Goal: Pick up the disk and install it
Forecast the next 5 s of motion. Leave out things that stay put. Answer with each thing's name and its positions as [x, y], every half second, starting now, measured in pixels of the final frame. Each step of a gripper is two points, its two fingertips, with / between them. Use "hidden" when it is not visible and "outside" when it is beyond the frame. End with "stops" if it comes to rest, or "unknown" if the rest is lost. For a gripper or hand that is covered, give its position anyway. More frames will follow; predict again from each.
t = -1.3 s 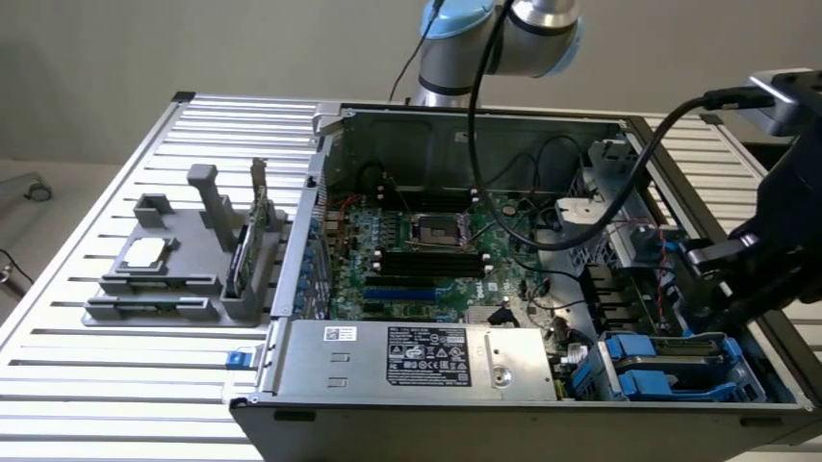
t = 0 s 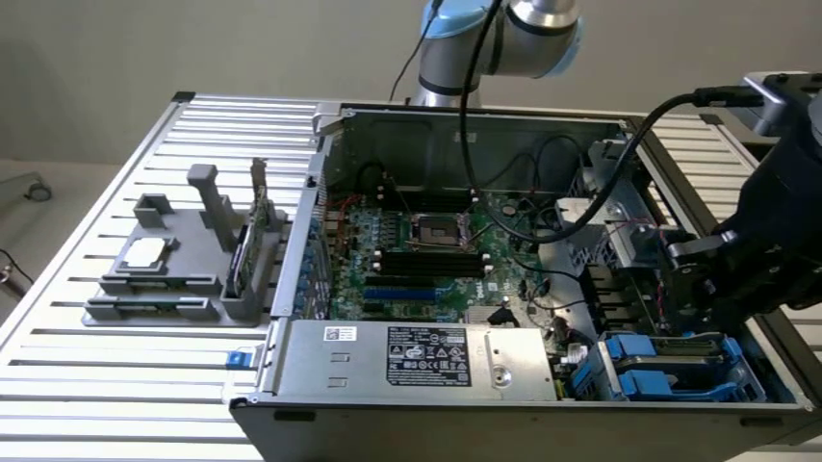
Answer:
gripper: [717, 324]/[681, 324] [711, 321]/[676, 321] [712, 320]/[676, 319] [713, 322]/[676, 320] [714, 324]/[677, 320] [717, 328]/[679, 324] [724, 330]/[686, 326] [734, 333]/[695, 328] [735, 333]/[696, 327] [733, 332]/[694, 326] [724, 330]/[685, 323]

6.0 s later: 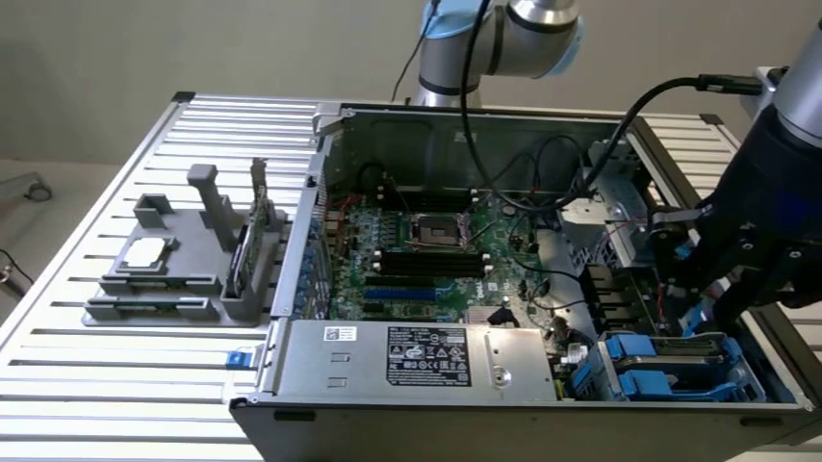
gripper: [717, 319]/[678, 311] [715, 313]/[677, 305] [720, 308]/[683, 301] [722, 310]/[684, 302] [722, 314]/[684, 303] [715, 312]/[677, 301] [710, 308]/[673, 297] [709, 307]/[672, 295] [701, 305]/[678, 298] [694, 303]/[685, 300] [690, 299]/[681, 296]

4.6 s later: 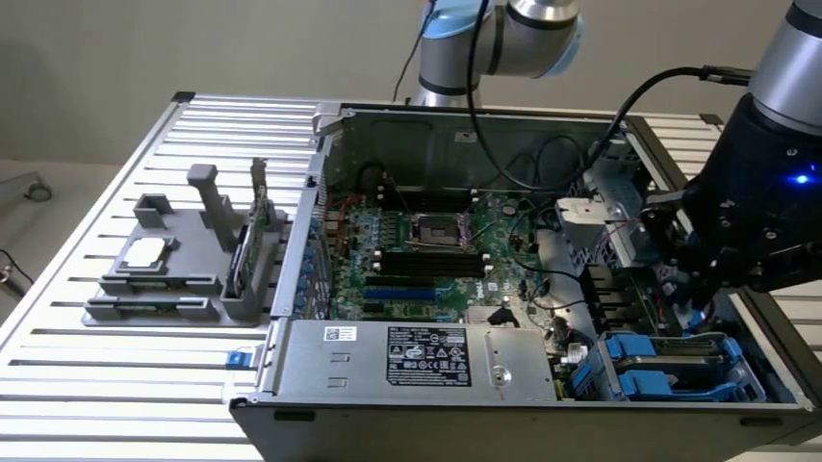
gripper: [693, 302]/[684, 300] [690, 297]/[681, 295] [691, 290]/[682, 287] [692, 291]/[683, 288] [695, 297]/[686, 294] [697, 303]/[688, 300] [696, 307]/[686, 303] [694, 310]/[685, 306] [699, 313]/[680, 305] [704, 315]/[675, 304] [703, 319]/[674, 307]

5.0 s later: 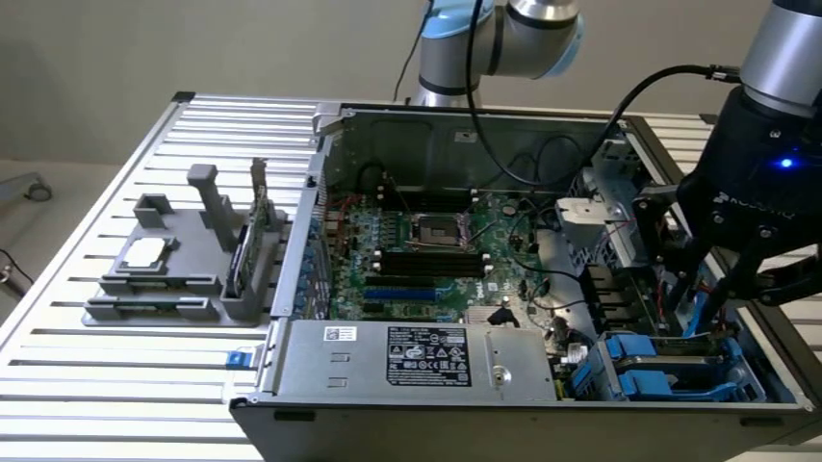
gripper: [703, 319]/[674, 307] [702, 323]/[674, 310] [702, 328]/[674, 315] [702, 333]/[675, 320] [705, 338]/[677, 324] [708, 340]/[680, 326] [709, 343]/[681, 328] [705, 343]/[678, 328] [707, 343]/[680, 328] [708, 339]/[681, 324] [714, 342]/[688, 327]

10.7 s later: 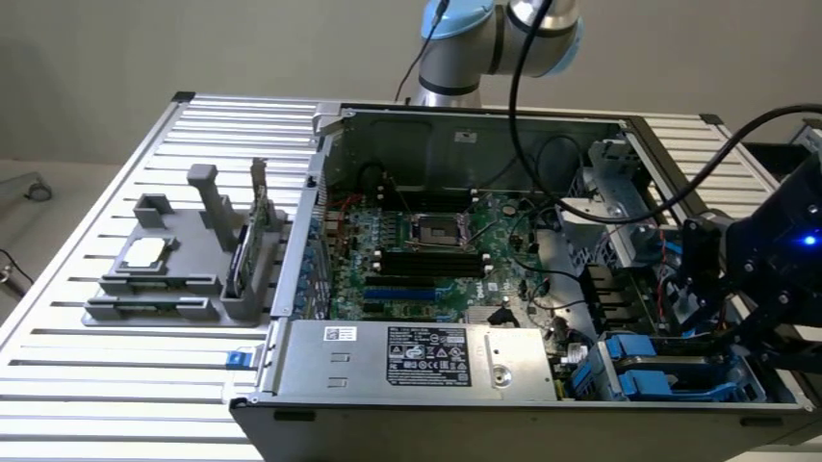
gripper: [713, 350]/[693, 328] [713, 352]/[693, 330] [709, 350]/[698, 337] [707, 348]/[701, 340] [702, 346]/[697, 338] [694, 344]/[689, 336] [692, 344]/[687, 336] [691, 344]/[687, 337] [691, 344]/[687, 336] [688, 339]/[684, 331] [687, 337]/[683, 329]

